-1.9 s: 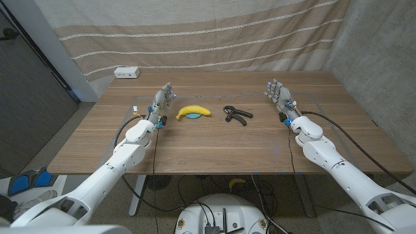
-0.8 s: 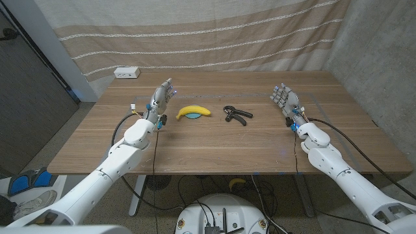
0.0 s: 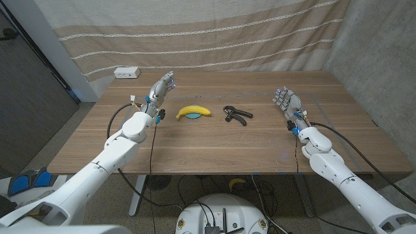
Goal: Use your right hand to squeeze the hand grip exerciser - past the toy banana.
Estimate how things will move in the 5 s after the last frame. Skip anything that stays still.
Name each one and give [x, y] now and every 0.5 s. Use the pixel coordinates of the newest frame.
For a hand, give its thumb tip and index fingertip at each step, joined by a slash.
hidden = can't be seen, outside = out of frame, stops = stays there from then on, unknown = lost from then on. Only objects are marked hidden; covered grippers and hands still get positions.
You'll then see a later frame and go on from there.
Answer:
left robot hand: [172, 72]/[173, 79] [174, 68]/[177, 70] [179, 64]/[181, 68] [186, 62]/[188, 66] [192, 60]/[194, 65] [198, 59]/[200, 62] [205, 65]/[204, 57] [208, 66]/[208, 58] [212, 68]/[211, 60] [216, 71]/[216, 63] [218, 74]/[218, 66]
right robot hand: [285, 87]/[278, 90] [286, 88]/[280, 90] [285, 89]/[279, 91] [286, 89]/[279, 91] [286, 90]/[279, 91] [287, 90]/[280, 92] [289, 91]/[281, 93] [290, 92]/[283, 94] [291, 93]/[284, 95] stops

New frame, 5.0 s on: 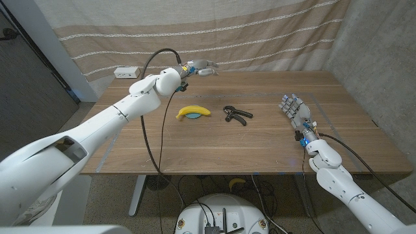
left robot hand: [218, 74]/[218, 66] [220, 77]/[220, 70] [220, 81]/[221, 74] [221, 86]/[223, 79] [221, 91]/[222, 84] [220, 95]/[222, 88] [219, 98]/[222, 91] [220, 100]/[223, 93] [221, 102]/[224, 95] [222, 104]/[226, 97] [225, 105]/[228, 98]

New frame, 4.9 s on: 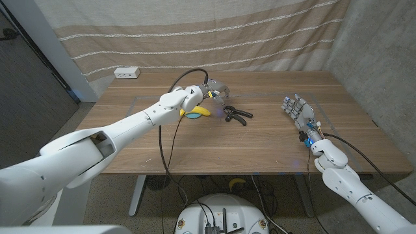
left robot hand: [224, 105]/[228, 98] [226, 106]/[229, 98] [227, 107]/[230, 99] [228, 108]/[232, 101] [229, 110]/[232, 104] stops

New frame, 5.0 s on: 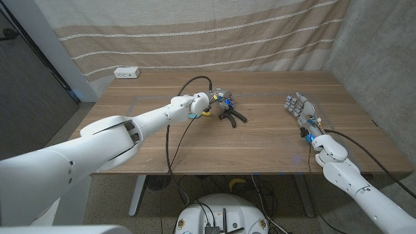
black hand grip exerciser: [232, 114] [234, 109] [236, 103] [238, 97] [240, 92] [242, 87] [245, 82] [248, 79] [251, 77] [252, 77] [255, 75]
left robot hand: [229, 109]/[233, 106] [230, 102]/[234, 99] [232, 95]/[236, 91] [234, 88]/[237, 85] [236, 82]/[240, 78] [238, 77]/[243, 73] [242, 72]/[246, 69] [246, 68]/[250, 66] [248, 67]/[253, 64] [250, 66]/[254, 63] [254, 65]/[258, 61]
right robot hand: [298, 93]/[289, 97] [297, 92]/[289, 95] [297, 90]/[290, 94] [297, 89]/[291, 93] [295, 88]/[291, 91] [293, 88]/[291, 90] [288, 88]/[289, 90] [283, 87]/[287, 89] [279, 85]/[284, 86] [274, 84]/[283, 83] [269, 83]/[282, 81]

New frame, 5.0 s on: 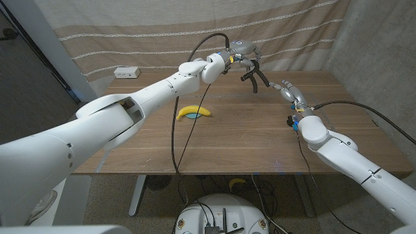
black hand grip exerciser: [255, 75] [257, 74] [260, 74] [261, 74] [263, 75] [264, 74] stops
left robot hand: [254, 65]/[258, 61] [255, 65]/[260, 61] [257, 64]/[262, 60] [259, 64]/[263, 60] [261, 64]/[265, 60] [262, 63]/[266, 59] [262, 63]/[266, 59] [263, 62]/[267, 57] [264, 60]/[267, 56] stops
right robot hand: [269, 83]/[282, 81] [266, 82]/[281, 78] [263, 80]/[280, 75] [260, 78]/[278, 72] [257, 76]/[277, 68] [254, 75]/[275, 68] [252, 76]/[275, 69] [252, 77]/[275, 70] [254, 79]/[276, 71] [257, 79]/[276, 71] [261, 79]/[277, 70]

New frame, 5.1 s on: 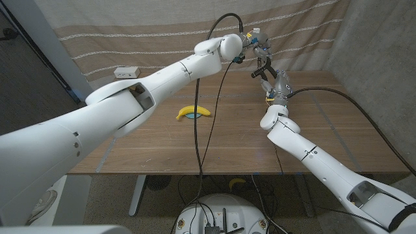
left robot hand: [266, 60]/[271, 57] [267, 61]/[271, 57] [267, 61]/[272, 58] [267, 60]/[272, 57] [267, 60]/[271, 56] [267, 54]/[271, 46] [271, 42]/[274, 29] [266, 32]/[267, 20] [253, 25]/[255, 17] [240, 19]/[243, 14] [233, 19]/[235, 15]
right robot hand: [261, 79]/[277, 70] [262, 79]/[276, 70] [262, 80]/[276, 70] [262, 80]/[276, 71] [262, 80]/[276, 70] [263, 80]/[278, 70] [264, 80]/[279, 70] [265, 80]/[280, 70] [266, 80]/[281, 70] [268, 81]/[282, 70] [270, 81]/[283, 71]

